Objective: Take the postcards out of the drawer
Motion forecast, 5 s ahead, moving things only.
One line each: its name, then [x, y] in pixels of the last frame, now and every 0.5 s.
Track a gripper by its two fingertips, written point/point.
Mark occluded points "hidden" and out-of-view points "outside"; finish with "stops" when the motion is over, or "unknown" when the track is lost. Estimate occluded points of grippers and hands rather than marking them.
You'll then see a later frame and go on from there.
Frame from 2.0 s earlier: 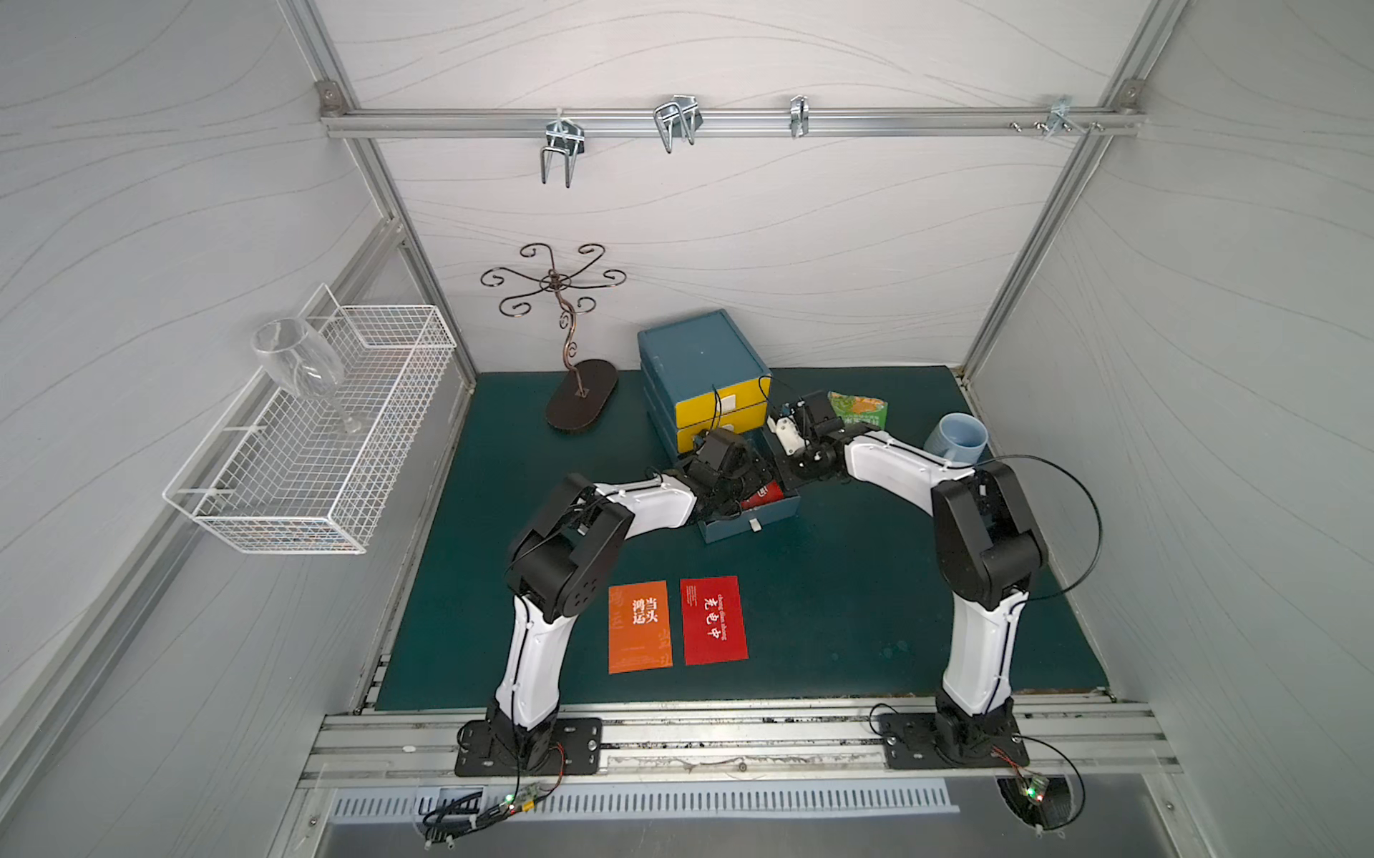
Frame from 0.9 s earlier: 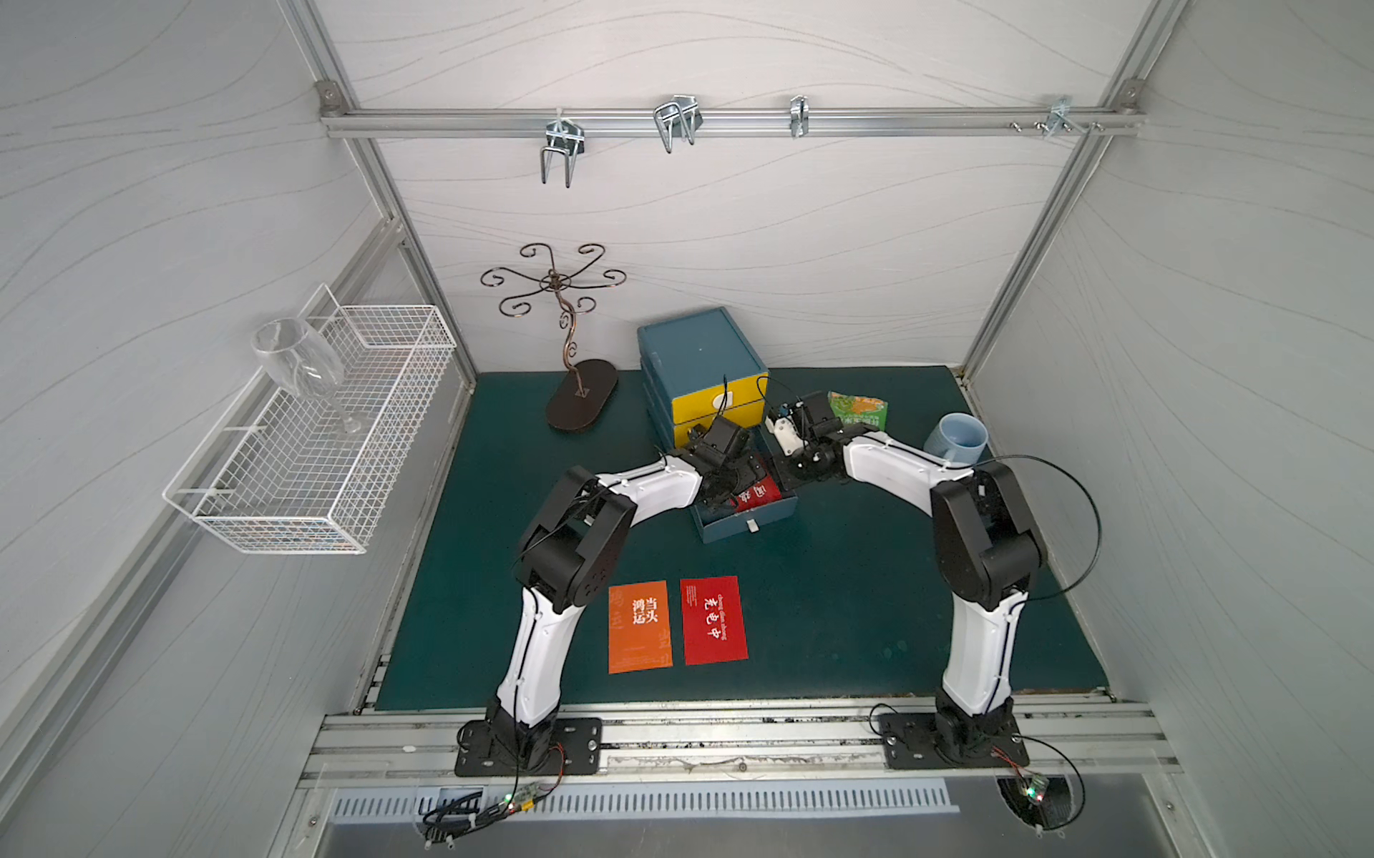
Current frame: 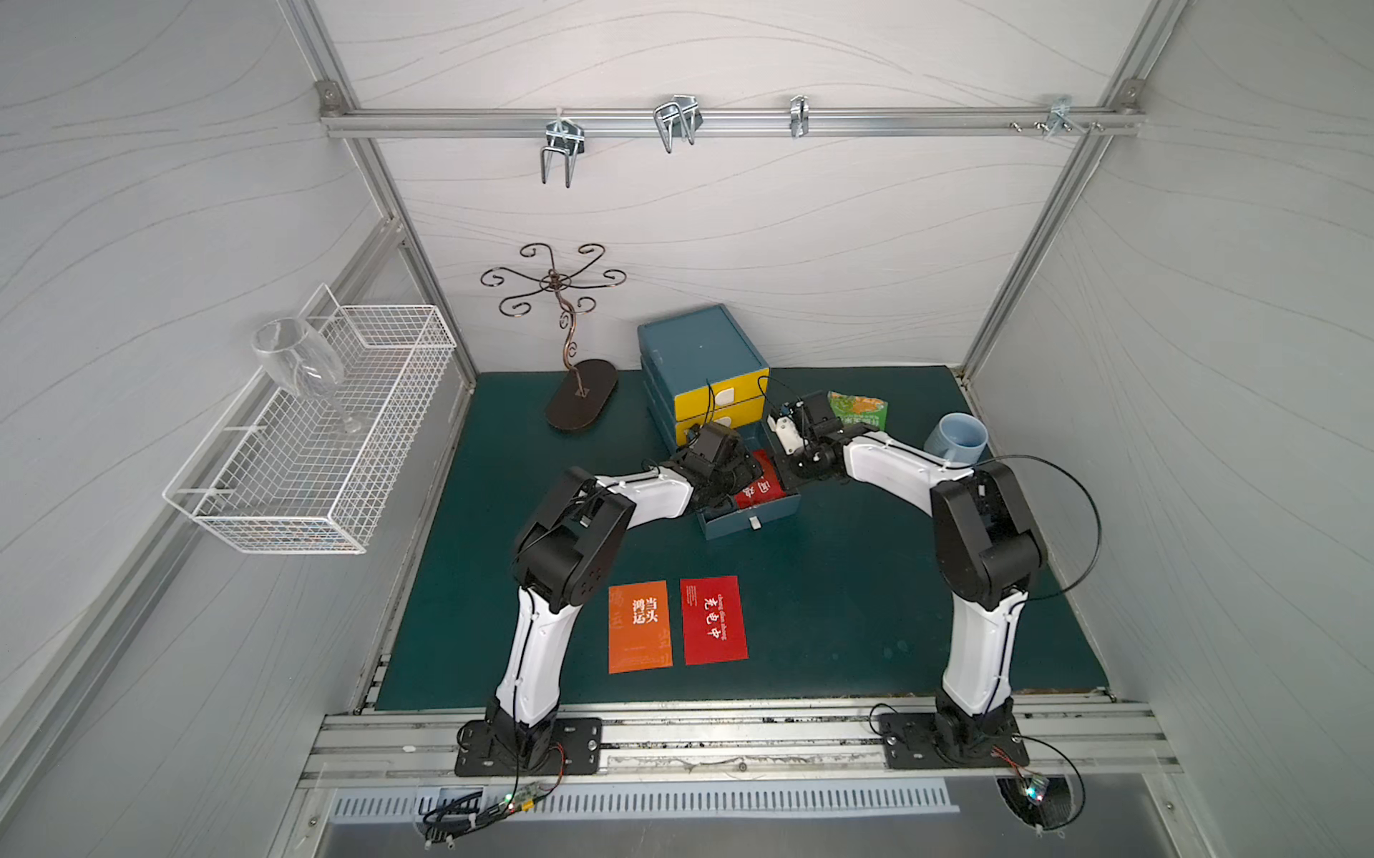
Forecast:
red postcard with white characters: [751, 480] [754, 478] [751, 479] [749, 480] [749, 482] [749, 473] [734, 472] [712, 474] [689, 488] [643, 467] [630, 481]
left gripper: [754, 470]/[739, 489] [756, 470]/[739, 489] [758, 473]/[742, 492] [760, 476]/[745, 495] [748, 478]/[739, 493] [739, 466]/[735, 477] [721, 467]/[717, 475] [699, 470]/[695, 478] [676, 484]/[673, 492] [630, 465]/[626, 473] [619, 479]/[615, 488]
right gripper: [784, 468]/[792, 476] [788, 465]/[797, 474] [786, 467]/[794, 475] [784, 468]/[792, 476] [784, 468]/[792, 476] [782, 466]/[790, 474] [776, 462]/[785, 471] [769, 459]/[778, 470] [767, 449]/[773, 464] [782, 492]/[785, 513] [744, 506]/[748, 527]

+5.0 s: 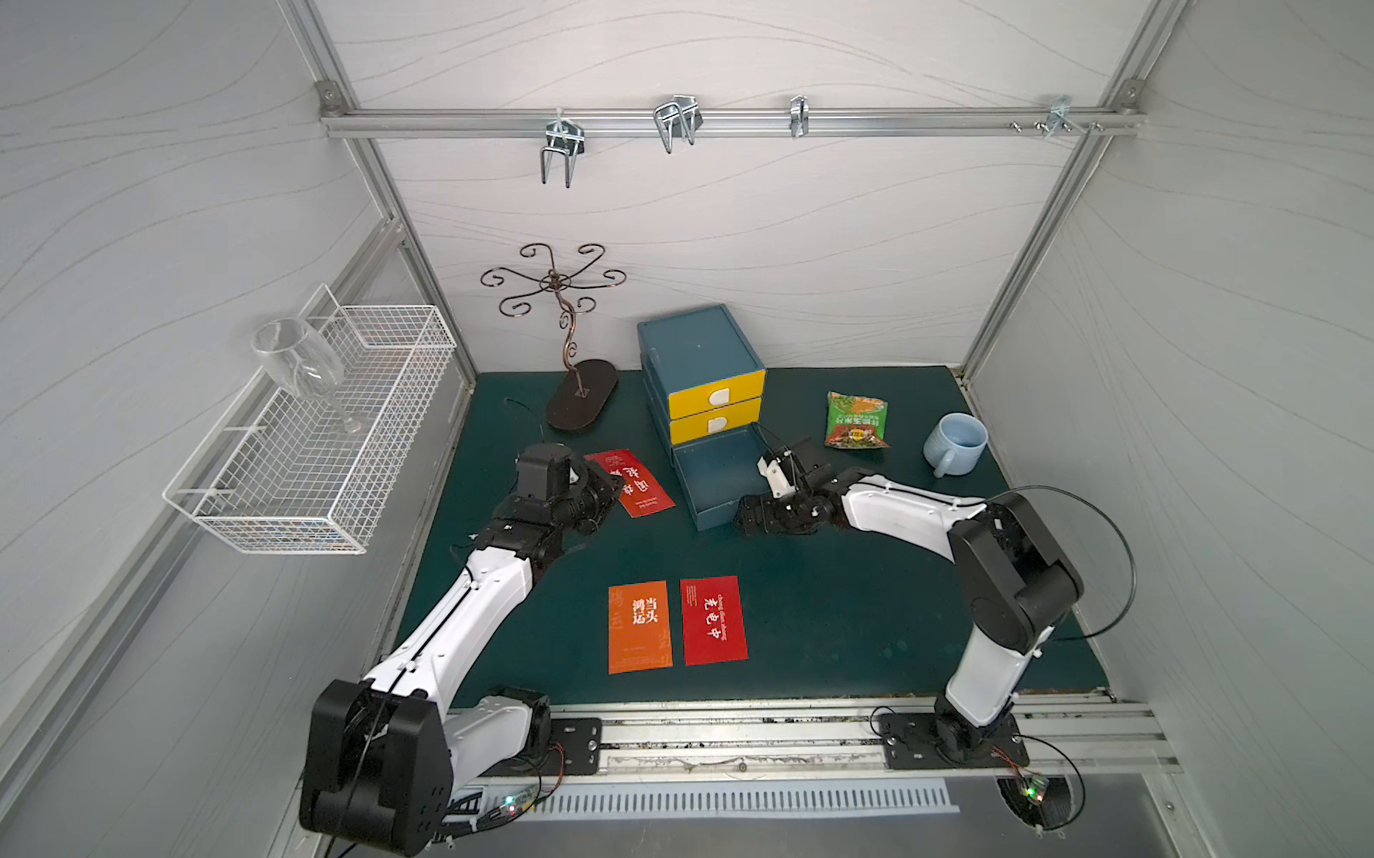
red postcard with white characters: [629, 483] [625, 483] [623, 485] [623, 489] [623, 491] [623, 491] [624, 492] [646, 506] [709, 541] [766, 581] [796, 609]
teal drawer: [726, 476] [720, 465] [715, 454] [709, 441] [706, 435] [706, 434] stops
left gripper: [618, 480]/[614, 489] [614, 480]/[610, 489] [611, 482]/[607, 491] [610, 487]/[606, 496] [610, 490]/[605, 499] [610, 491]/[605, 500] [611, 492]/[607, 501] [633, 504]/[629, 512] [699, 537]/[695, 546] [758, 573]/[754, 582] [786, 601]/[782, 609]
right gripper: [741, 506]/[745, 528] [729, 483]/[734, 504] [726, 462]/[732, 480] [736, 443]/[741, 459] [750, 446]/[753, 461] [753, 453]/[755, 468] [742, 437]/[746, 452] [753, 436]/[756, 451] [819, 442]/[820, 457] [838, 461]/[838, 476] [839, 470]/[839, 485]

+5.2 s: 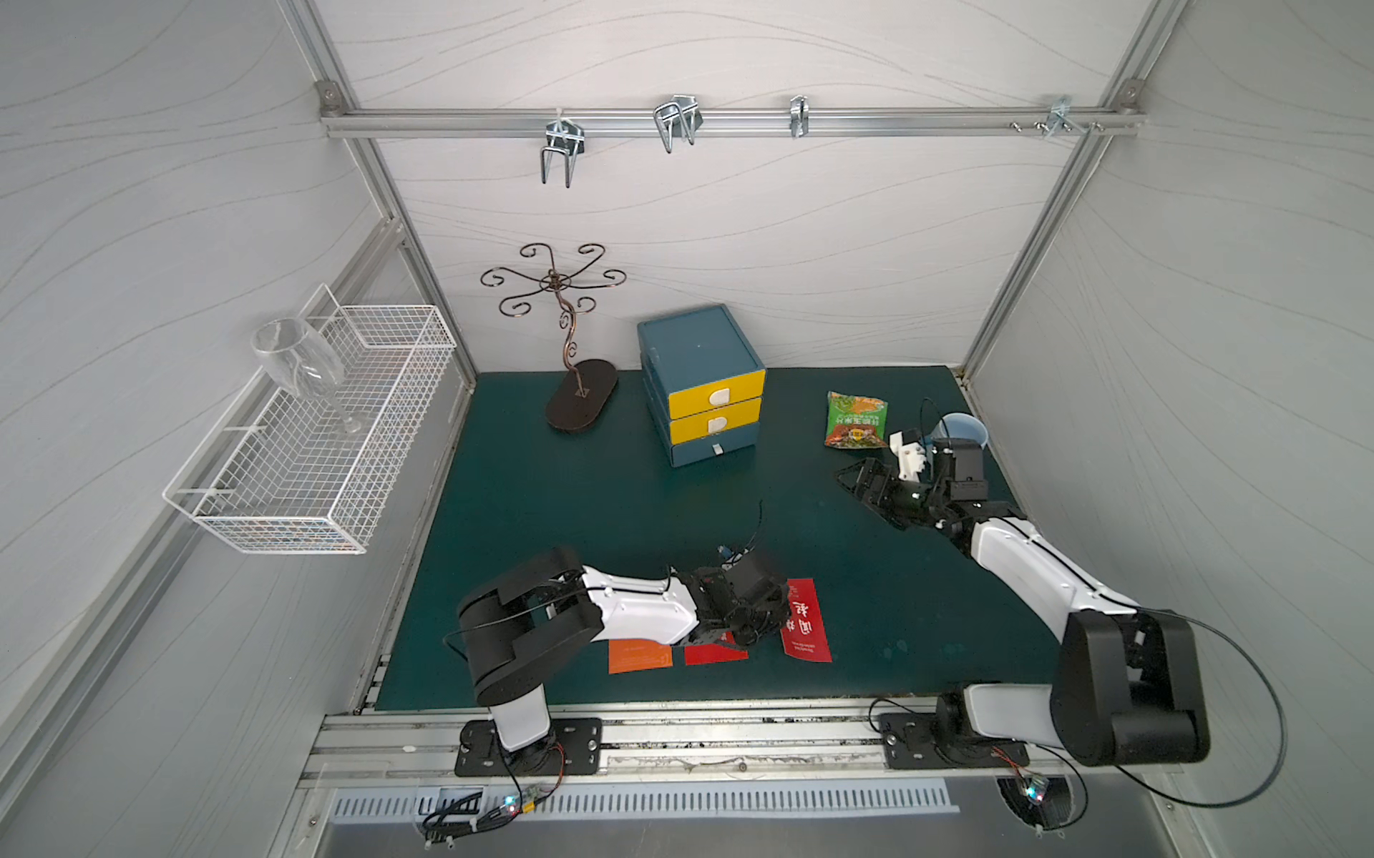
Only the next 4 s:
left gripper: [790, 609]/[786, 618] [782, 607]/[776, 619] [780, 598]/[771, 618] [778, 588]/[767, 613] [775, 584]/[763, 605] [776, 583]/[763, 603] [712, 529]/[709, 556] [602, 476]/[609, 508] [567, 500]/[569, 530]
right gripper: [839, 470]/[839, 485] [841, 470]/[841, 485] [843, 470]/[843, 485] [844, 470]/[844, 485] [844, 472]/[844, 487] [846, 472]/[846, 487] [860, 470]/[859, 488] [879, 478]/[876, 500] [872, 493]/[869, 519]

